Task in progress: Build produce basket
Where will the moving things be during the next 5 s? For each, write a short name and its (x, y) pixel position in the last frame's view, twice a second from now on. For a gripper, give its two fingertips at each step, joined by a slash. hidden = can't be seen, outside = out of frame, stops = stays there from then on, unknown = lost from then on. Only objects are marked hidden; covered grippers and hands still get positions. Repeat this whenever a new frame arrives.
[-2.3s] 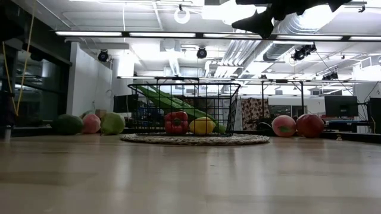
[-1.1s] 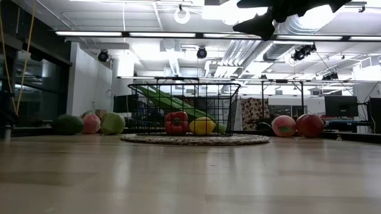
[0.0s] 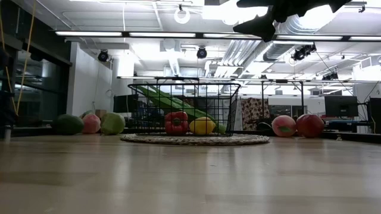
green apple: hidden (37, 19) (143, 0) (151, 13) (160, 16) (164, 55) (158, 100) (157, 103) (158, 100) (159, 96) (158, 106)
robot's left gripper: outside (61, 38)/(12, 9) (148, 1)/outside (153, 27)/outside (153, 29)/(154, 1) (165, 59)/(175, 54) (154, 100)/(159, 102) (155, 100)/(158, 104) (154, 96)/(157, 99) (156, 91)/(160, 93) (156, 93)/(158, 96)

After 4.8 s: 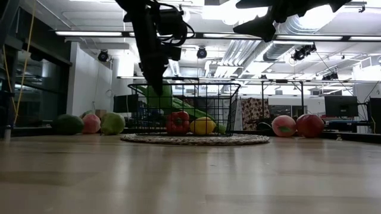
green apple: (159, 95) (157, 119) stops
robot's left gripper: (157, 93)/(160, 95) (157, 89)/(160, 90) (171, 23)/(176, 1) (144, 5)/outside (143, 9)/outside (143, 9)/outside (143, 9)/outside (143, 10)/outside (143, 12)/outside (143, 13)/outside (144, 10)/outside
robot's right gripper: (237, 9)/(235, 31) (237, 9)/(235, 31) (237, 9)/(235, 31) (235, 1)/(233, 26) outside/(230, 17) (245, 15)/(248, 46) outside outside outside outside outside

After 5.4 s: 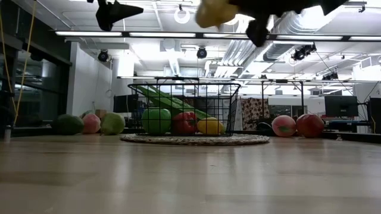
yellow starfruit: (216, 8) (215, 9) (213, 9) (212, 10) (210, 62) (208, 104) (208, 109) (211, 122) stops
robot's right gripper: (227, 7)/(227, 7) (222, 10)/(222, 10) (222, 6)/(222, 7) (221, 6)/(221, 7) (211, 52)/(211, 52) (212, 95)/(212, 95) (212, 95)/(213, 96) (222, 74)/(225, 80) (232, 2)/(231, 21) (237, 0)/(235, 19) (237, 0)/(235, 19)

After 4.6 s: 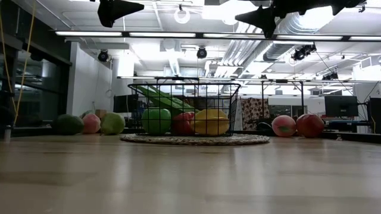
yellow banana: hidden hidden hidden hidden hidden hidden hidden hidden (127, 1) (145, 11) (148, 17)
robot's left gripper: (144, 6)/outside (144, 8)/outside (49, 58)/outside outside outside outside outside outside outside (155, 10)/(155, 0) (158, 12)/(157, 3)
robot's right gripper: (237, 0)/(235, 19) (237, 0)/(235, 19) (237, 1)/(235, 19) (237, 3)/(236, 21) (238, 7)/(236, 25) stops

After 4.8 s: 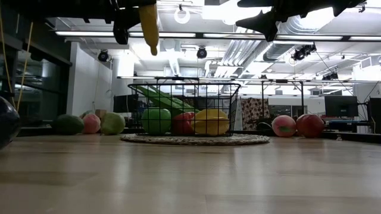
yellow banana: (148, 17) (148, 17) (167, 23) (179, 57) (190, 87) (195, 100) (199, 111) stops
robot's left gripper: (158, 12)/(157, 3) (158, 12)/(157, 3) (176, 27)/(178, 22) (188, 78)/(189, 77) (186, 93)/(186, 93) (185, 81)/(186, 80) (188, 12)/outside outside outside outside outside
robot's right gripper: (238, 8)/(237, 25) (238, 8)/(237, 25) (238, 8)/(237, 25) (238, 8)/(237, 25) (238, 8)/(237, 25) (238, 8)/(237, 25) (238, 7)/(237, 25) (238, 7)/(237, 25) (238, 7)/(237, 25) (237, 8)/(237, 27) (239, 29)/(249, 42)

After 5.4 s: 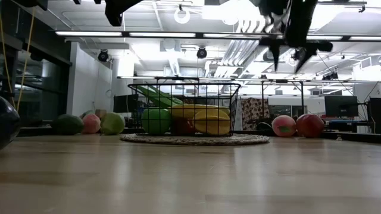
robot's left gripper: outside outside outside (148, 2)/outside stops
robot's right gripper: (277, 72)/(295, 74) (302, 95)/(320, 96) (300, 109)/(314, 114) (301, 118)/(315, 123) (302, 121)/(315, 125) (305, 122)/(313, 124) (304, 114)/(312, 116) (298, 111)/(306, 113) (300, 112)/(316, 116) (302, 107)/(314, 114) (302, 118)/(313, 124)

